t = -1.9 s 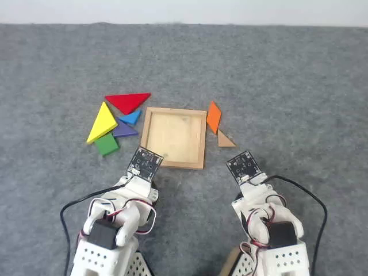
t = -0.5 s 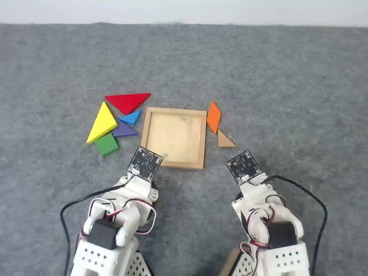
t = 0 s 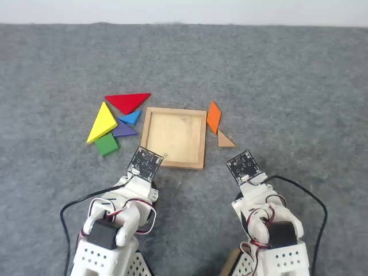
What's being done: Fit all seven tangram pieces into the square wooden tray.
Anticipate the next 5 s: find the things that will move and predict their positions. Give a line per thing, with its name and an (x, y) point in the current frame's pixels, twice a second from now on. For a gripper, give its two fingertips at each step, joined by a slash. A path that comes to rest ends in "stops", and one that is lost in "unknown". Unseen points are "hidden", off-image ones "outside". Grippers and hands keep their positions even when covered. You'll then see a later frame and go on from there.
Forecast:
yellow large triangle: (102, 123) (102, 123) (102, 123) (102, 123) (102, 123) (102, 123) (102, 123) (102, 123) (102, 123) (98, 118) (93, 112)
left gripper: (151, 185)/(146, 184) (151, 185)/(146, 184) (151, 185)/(146, 184) (151, 185)/(146, 184) (151, 185)/(146, 184) (152, 185)/(147, 184) (113, 140)/(108, 141) (112, 136)/(97, 129) (116, 129)/(94, 121) (111, 122)/(88, 116) (103, 115)/(82, 112)
right gripper: (239, 191)/(243, 189) (239, 191)/(243, 189) (239, 191)/(243, 189) (239, 191)/(243, 189) (239, 191)/(243, 189) (232, 191)/(236, 189) (214, 162)/(219, 159) (214, 154)/(219, 152) stops

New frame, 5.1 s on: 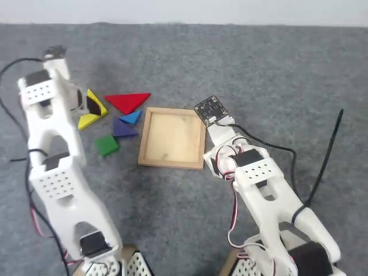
yellow large triangle: (91, 110) (92, 111) (91, 112) (90, 112) (91, 111) (91, 110) (91, 110) (91, 110) (91, 110) (91, 110) (88, 118)
left gripper: (101, 114)/(81, 112) (110, 115)/(81, 114) (105, 125)/(79, 119) (104, 127)/(80, 119) (102, 121)/(80, 116) (100, 98)/(81, 112) (89, 86)/(78, 110) (94, 97)/(81, 113) (92, 96)/(80, 113) (90, 95)/(80, 113) (96, 111)/(82, 117)

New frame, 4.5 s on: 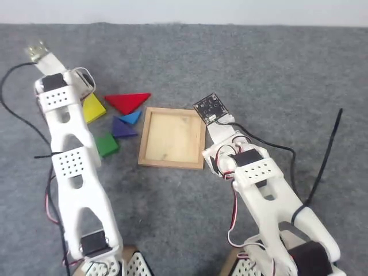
yellow large triangle: (91, 110) (88, 118) (86, 127) (84, 132) (84, 132) (85, 132) (85, 132) (85, 132) (85, 132) (89, 136) (87, 147)
green square: (106, 144) (107, 146) (107, 147) (107, 148) (107, 149) (108, 149) (108, 149) (108, 149) (108, 149) (108, 149) (111, 154)
left gripper: (90, 95)/(80, 113) (96, 111)/(82, 117) (102, 127)/(85, 120) (94, 141)/(76, 130) (63, 153)/(52, 150) (61, 150)/(52, 150) (63, 138)/(55, 141) (75, 131)/(65, 133) (93, 112)/(78, 126) (106, 116)/(85, 129) (112, 137)/(88, 140)

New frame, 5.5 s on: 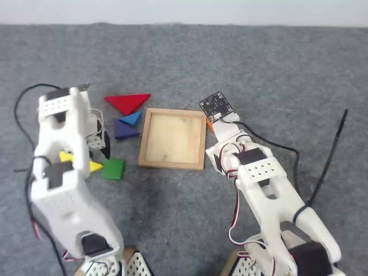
yellow large triangle: (77, 165) (77, 166) (76, 166) (74, 170) (72, 172) stops
left gripper: (108, 159)/(91, 158) (80, 164)/(61, 173) (87, 163)/(60, 175) (89, 163)/(60, 177) (87, 167)/(58, 177) (83, 169)/(56, 177) (78, 170)/(54, 176) (81, 171)/(55, 176) (84, 172)/(56, 176) (86, 172)/(57, 176) (89, 172)/(57, 175)

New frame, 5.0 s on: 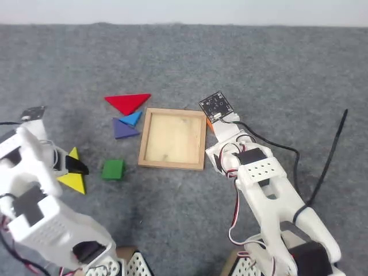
yellow large triangle: (72, 172) (72, 172) (72, 173) (72, 172) (73, 172) (72, 170) (74, 175) (87, 163) (107, 140) (126, 124) (144, 121)
left gripper: (89, 172)/(57, 175) (90, 174)/(58, 176) (86, 172)/(58, 175) (84, 171)/(58, 174) (87, 174)/(59, 173) (87, 171)/(59, 170) (88, 177)/(61, 172) (98, 168)/(77, 158) (114, 149)/(102, 133) (132, 136)/(122, 116) (152, 130)/(136, 113)
right gripper: (218, 151)/(223, 149) (218, 151)/(223, 149) (218, 151)/(223, 149) (218, 151)/(223, 149) (218, 151)/(223, 149) (218, 151)/(223, 149) (218, 151)/(223, 149) (219, 151)/(224, 148) (222, 150)/(227, 148) (229, 148)/(234, 146) (242, 144)/(247, 142)

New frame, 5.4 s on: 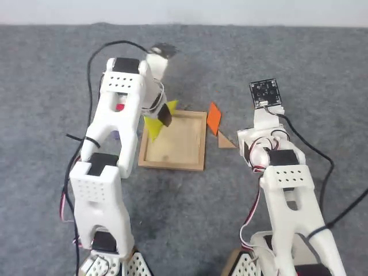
yellow large triangle: (158, 118) (163, 122) (169, 126) (171, 123) (173, 123) (176, 123) (177, 114) stops
square wooden tray: (173, 140) (173, 140) (173, 140) (173, 140) (173, 139) (174, 138) (175, 127) stops
left gripper: (168, 126)/(147, 111) (173, 122)/(151, 123) (178, 118)/(155, 134) (176, 112)/(158, 135) (177, 114)/(162, 137) (179, 117)/(167, 138) (181, 108)/(168, 137) (186, 103)/(164, 141) (130, 105)/(94, 142) (96, 142)/(62, 161) (81, 169)/(51, 177)
right gripper: (253, 141)/(258, 140) (253, 141)/(258, 140) (253, 141)/(258, 140) (253, 141)/(258, 140) (253, 141)/(258, 140) (253, 141)/(258, 140) (253, 141)/(258, 140) (253, 141)/(258, 140) (214, 157)/(218, 154) (182, 158)/(185, 154) (165, 157)/(168, 152)

